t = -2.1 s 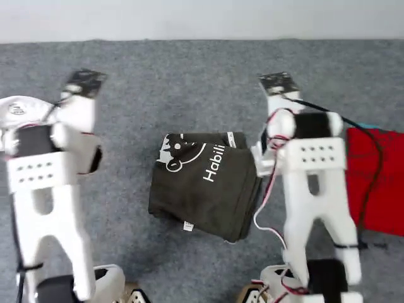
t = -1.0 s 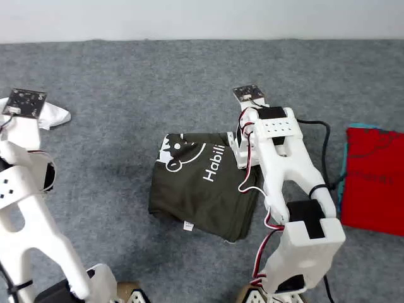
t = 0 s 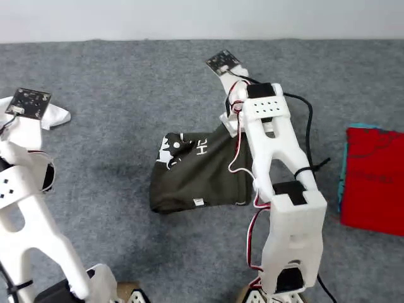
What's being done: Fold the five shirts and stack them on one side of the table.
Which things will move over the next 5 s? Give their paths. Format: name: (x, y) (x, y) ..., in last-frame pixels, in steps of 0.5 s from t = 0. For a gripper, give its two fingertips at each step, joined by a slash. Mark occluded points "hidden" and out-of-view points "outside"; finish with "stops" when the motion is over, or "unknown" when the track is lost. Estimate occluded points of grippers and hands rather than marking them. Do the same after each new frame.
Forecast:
left gripper: (45, 177)/(39, 175) (45, 177)/(39, 175) (92, 157)/(85, 153) (168, 138)/(157, 131) (164, 137)/(156, 131) (161, 136)/(155, 132) (157, 133)/(153, 131) (152, 127)/(146, 124) (147, 122)/(138, 117) (146, 124)/(138, 120) (144, 133)/(139, 130)
right gripper: (237, 128)/(241, 126) (226, 122)/(238, 115) (230, 137)/(237, 133) (291, 127)/(297, 126) (299, 129)/(305, 128) (307, 130)/(312, 130) (307, 132)/(313, 131) (277, 130)/(282, 129) (246, 129)/(251, 127) (229, 134)/(234, 131) (235, 136)/(240, 134)

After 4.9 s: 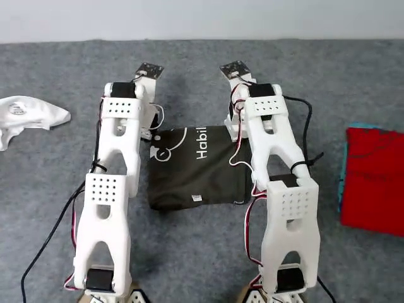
left gripper: (148, 138)/(143, 135) (128, 114)/(122, 112) (50, 128)/(44, 128) (27, 136)/(21, 137) (27, 136)/(21, 137) (6, 141)/(1, 142) outside (9, 169)/(5, 170) (19, 182)/(14, 183) (23, 187)/(17, 188) (25, 190)/(19, 191)
right gripper: (237, 135)/(242, 133) (227, 140)/(232, 138) (210, 179)/(215, 176) (232, 198)/(237, 195) (191, 183)/(195, 179) (171, 197)/(174, 193) (178, 189)/(181, 185) (199, 177)/(206, 173) (214, 171)/(230, 166) (224, 171)/(246, 166) (225, 170)/(242, 165)

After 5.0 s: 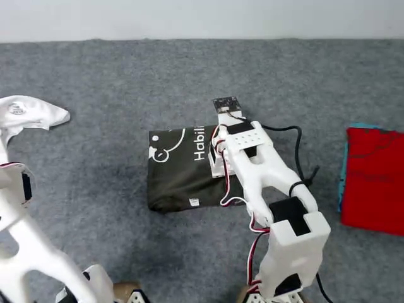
dark green printed shirt: (199, 167) (212, 163) (222, 150) (225, 145) (225, 145) (226, 145) (227, 143) (229, 141) (259, 145) (310, 154) (364, 166)
left gripper: (25, 190)/(19, 191) (25, 190)/(20, 191) (25, 190)/(20, 191) (19, 193)/(13, 194) (15, 198)/(9, 199) stops
right gripper: (225, 170)/(242, 165) (247, 158)/(251, 155) (253, 132)/(255, 128) (251, 117)/(260, 110) (234, 121)/(253, 117) (223, 129)/(243, 130) (228, 133)/(242, 135) (234, 138)/(241, 139) (259, 135)/(264, 135) (309, 138)/(314, 139) (371, 152)/(375, 153)

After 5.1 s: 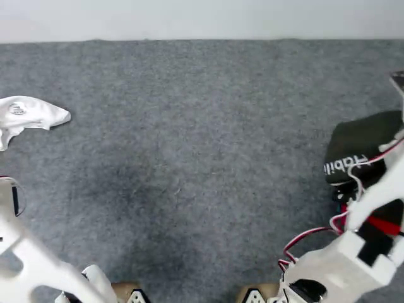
dark green printed shirt: (375, 168) (385, 175) (386, 175) (386, 174) (387, 170) stops
right gripper: (383, 155)/(388, 156) (399, 170)/(403, 172) (391, 167)/(398, 169) (364, 151)/(377, 152) (368, 141)/(377, 142) (394, 156)/(399, 158) (390, 162)/(396, 163) (377, 165)/(386, 166) (365, 172)/(373, 173) (353, 179)/(360, 180) (338, 196)/(345, 197)

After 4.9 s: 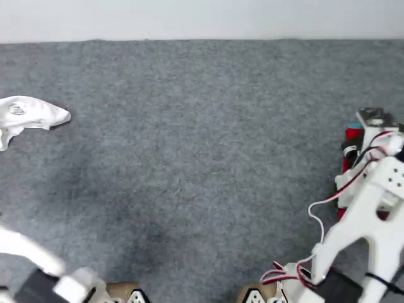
white shirt: (25, 117) (25, 117) (25, 117) (25, 116) (25, 116) (30, 105) (146, 108) (163, 136) (145, 148) (145, 153) (145, 153)
left gripper: outside outside outside outside outside (20, 78)/(15, 77) (97, 20)/(92, 17) (104, 31)/(99, 27) (80, 122)/(76, 119) (73, 145)/(69, 142) (73, 146)/(69, 143)
right gripper: (340, 193)/(347, 194) (330, 208)/(337, 209) (325, 215)/(332, 216) (325, 215)/(332, 216) (325, 215)/(332, 216) (325, 215)/(332, 216) (314, 224)/(321, 224) (302, 222)/(309, 221) (261, 204)/(270, 196) (194, 189)/(206, 172) (173, 185)/(183, 164)

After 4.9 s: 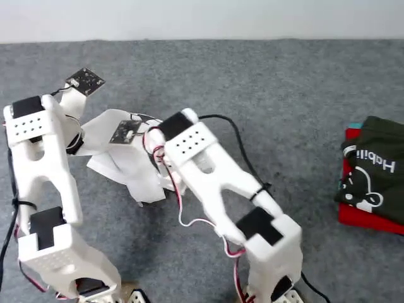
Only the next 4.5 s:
white shirt: (145, 153) (145, 153) (143, 154) (141, 155) (138, 144) (150, 118) (164, 105) (188, 132) (190, 169) (183, 163)
left gripper: (73, 146)/(69, 143) (73, 146)/(69, 143) (67, 148)/(64, 144) (62, 149)/(58, 146) (51, 129)/(47, 126) (34, 73)/(30, 69) (12, 42)/(9, 37) outside (27, 97)/(21, 93) (53, 82)/(48, 78)
right gripper: (174, 185)/(184, 164) (169, 185)/(179, 164) (173, 174)/(180, 160) (177, 163)/(181, 157) (202, 125)/(205, 121) (246, 48)/(250, 43) (304, 10)/(310, 3) (372, 39)/(377, 29) (342, 76)/(346, 66) (290, 64)/(293, 57)

